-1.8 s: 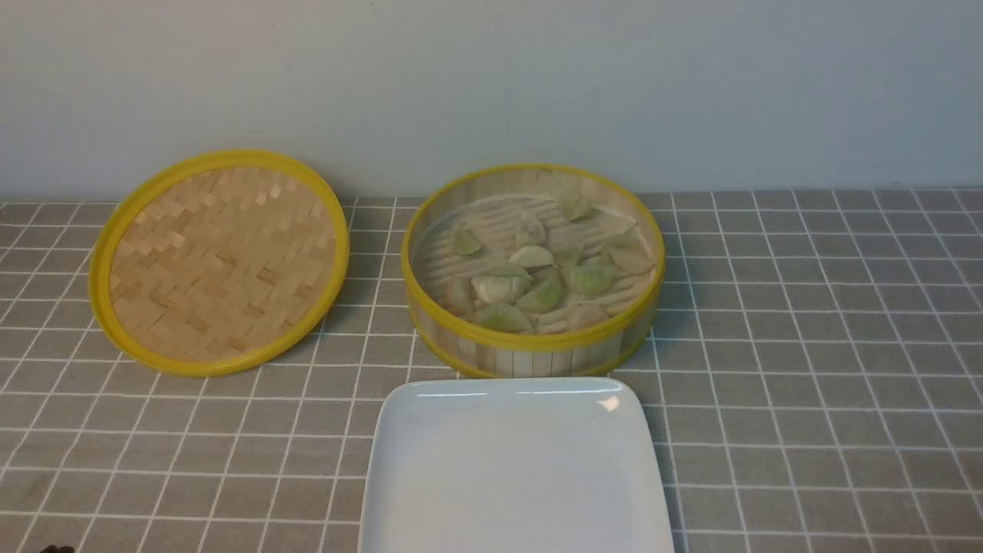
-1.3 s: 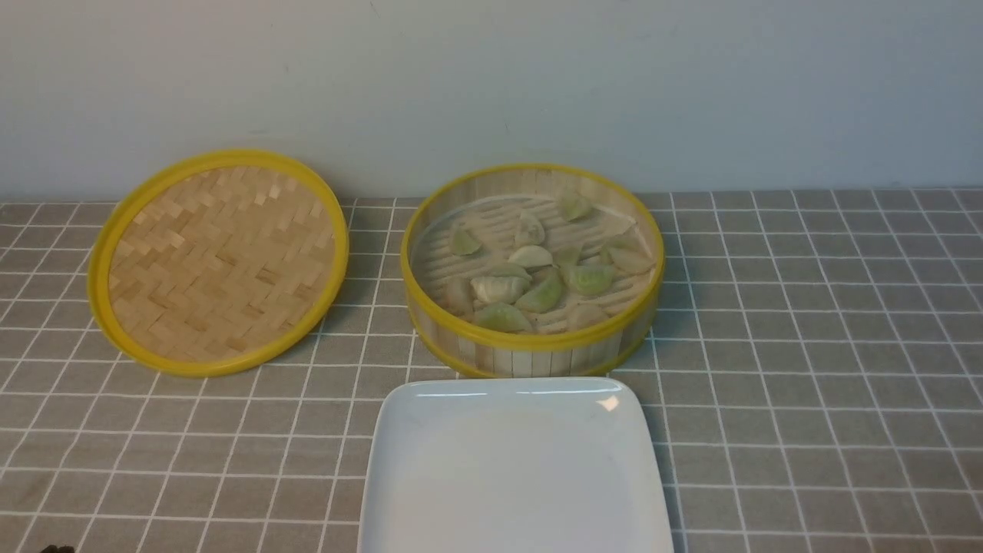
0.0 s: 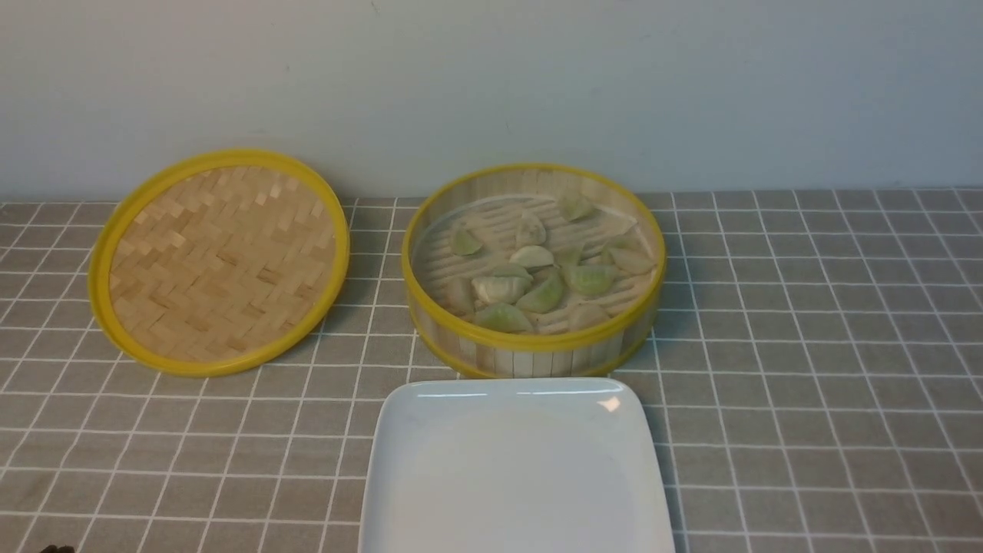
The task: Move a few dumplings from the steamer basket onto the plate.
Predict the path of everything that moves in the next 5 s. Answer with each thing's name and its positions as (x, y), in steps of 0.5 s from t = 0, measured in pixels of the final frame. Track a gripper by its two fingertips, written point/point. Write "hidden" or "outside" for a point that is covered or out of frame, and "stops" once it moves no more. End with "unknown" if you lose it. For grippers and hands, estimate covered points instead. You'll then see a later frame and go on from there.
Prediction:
green dumpling: (591, 278) (591, 278) (591, 278) (591, 278) (591, 278) (594, 281) (596, 281) (598, 335) (596, 467) (576, 527) (576, 527)
robot's right gripper: outside outside (701, 215)/(701, 215) (563, 244)/(569, 242) (569, 254)/(619, 229) (575, 279)/(622, 253) (572, 290)/(592, 279) (586, 250)/(606, 242) (562, 469)/(583, 456) (533, 422)/(585, 386) (577, 222)/(627, 199)

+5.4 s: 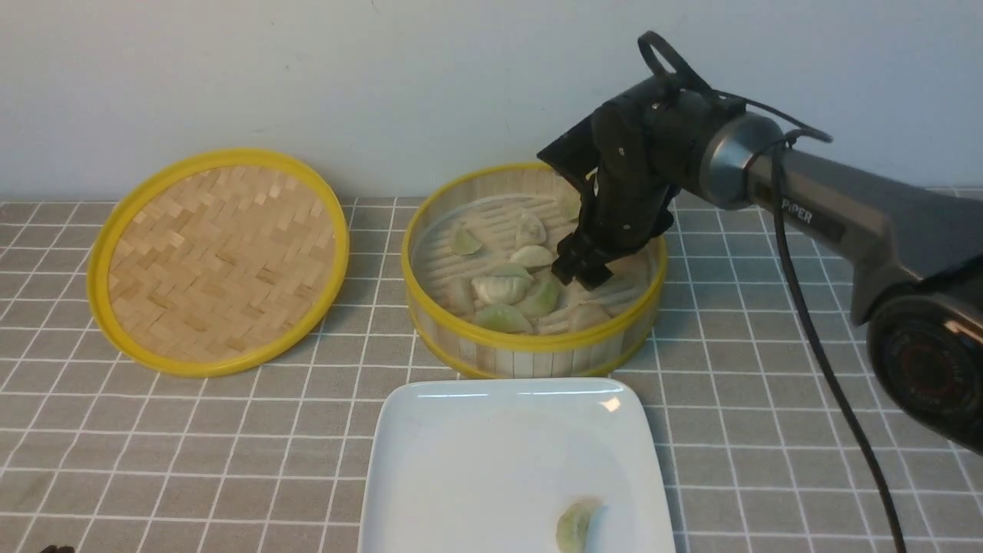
pale pink dumpling: (630, 260) (631, 264) (610, 305) (574, 370) (552, 420) (550, 449) (548, 472) stops
robot's right gripper: (590, 277)/(628, 248) (600, 278)/(633, 251) (581, 247)/(595, 238) (572, 243)/(588, 236) (530, 449)/(552, 436) (516, 348)/(544, 329) (904, 38)/(905, 38) outside outside outside outside

